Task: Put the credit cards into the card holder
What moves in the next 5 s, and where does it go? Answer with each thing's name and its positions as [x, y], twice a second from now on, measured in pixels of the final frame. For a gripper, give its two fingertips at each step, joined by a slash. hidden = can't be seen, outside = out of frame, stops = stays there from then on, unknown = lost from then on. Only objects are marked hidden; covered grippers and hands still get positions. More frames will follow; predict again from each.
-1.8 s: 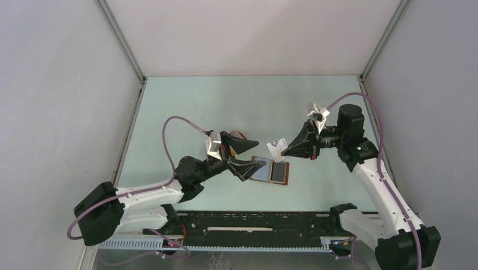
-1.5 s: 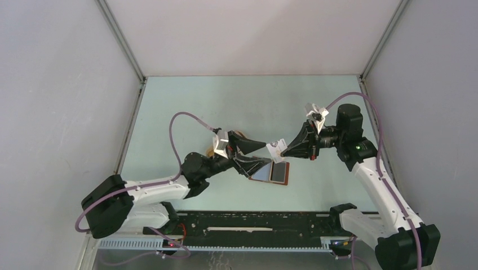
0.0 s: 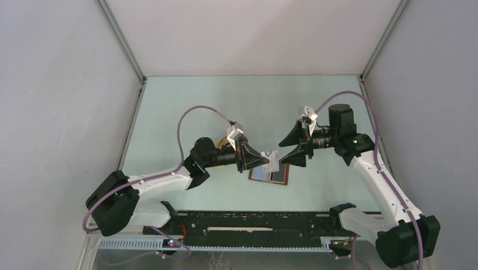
white credit card: [270, 161] [266, 167] [267, 166] [271, 166] [275, 169] stops
robot's left gripper: [269, 160]/[269, 160] [266, 167]/[266, 167] [265, 166]/[265, 166] [246, 149]/[253, 159] [238, 157]/[248, 158] [245, 166]/[252, 165] [248, 170]/[254, 169] [251, 172]/[256, 171] [253, 172]/[257, 171] stops
robot's right gripper: [279, 160]/[279, 145] [271, 164]/[271, 154] [270, 162]/[270, 162] [278, 155]/[278, 155] [281, 163]/[281, 163] [283, 162]/[283, 162] [282, 162]/[282, 162] [282, 162]/[282, 162] [282, 163]/[282, 163] stops

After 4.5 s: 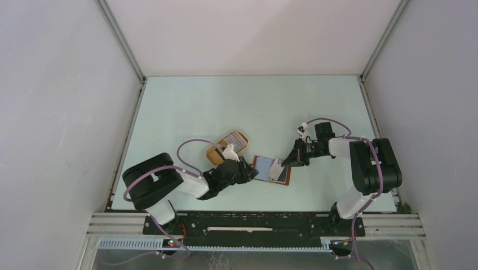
robot's left gripper: [254, 172]/[258, 172] [255, 173]/[258, 172] [255, 173]/[258, 172] [255, 173]/[258, 172] [256, 173]/[259, 172] [255, 174]/[260, 174] [256, 178]/[262, 179] [281, 174]/[285, 176] [284, 177]/[289, 179] [279, 176]/[286, 179] [277, 175]/[285, 178]

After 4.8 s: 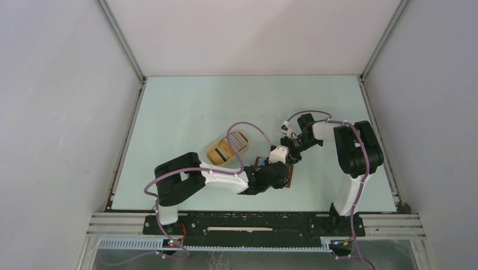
robot's left gripper: [277, 175]/[285, 178] [277, 174]/[284, 177] [274, 169]/[282, 172] [253, 157]/[272, 165] [243, 155]/[260, 160] [252, 151]/[263, 155] [251, 162]/[254, 163] stops
robot's right gripper: [275, 166]/[278, 167] [274, 165]/[279, 167] [277, 162]/[283, 164] [281, 156]/[285, 155] [286, 171]/[285, 159] [280, 173]/[279, 173] [277, 170]/[277, 170] [278, 172]/[278, 172] [276, 170]/[276, 170] [274, 169]/[274, 168] [277, 174]/[274, 169]

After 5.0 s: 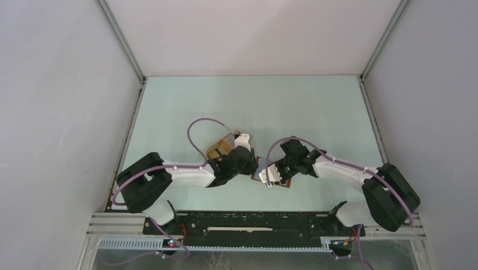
robot's left gripper: [254, 164]/[258, 165] [254, 166]/[257, 167] [254, 166]/[258, 167] [250, 164]/[259, 166] [249, 164]/[260, 165] [251, 165]/[261, 166] [249, 163]/[259, 164] [246, 152]/[261, 158] [256, 160]/[266, 165] [258, 165]/[269, 168] [260, 165]/[271, 168]
robot's right gripper: [276, 174]/[274, 169] [274, 172]/[271, 167] [272, 170]/[269, 165] [272, 169]/[269, 164] [272, 169]/[269, 164] [272, 168]/[270, 162] [276, 168]/[274, 159] [273, 165]/[273, 157] [271, 161]/[272, 161] [273, 165]/[274, 165] [274, 167]/[274, 167]

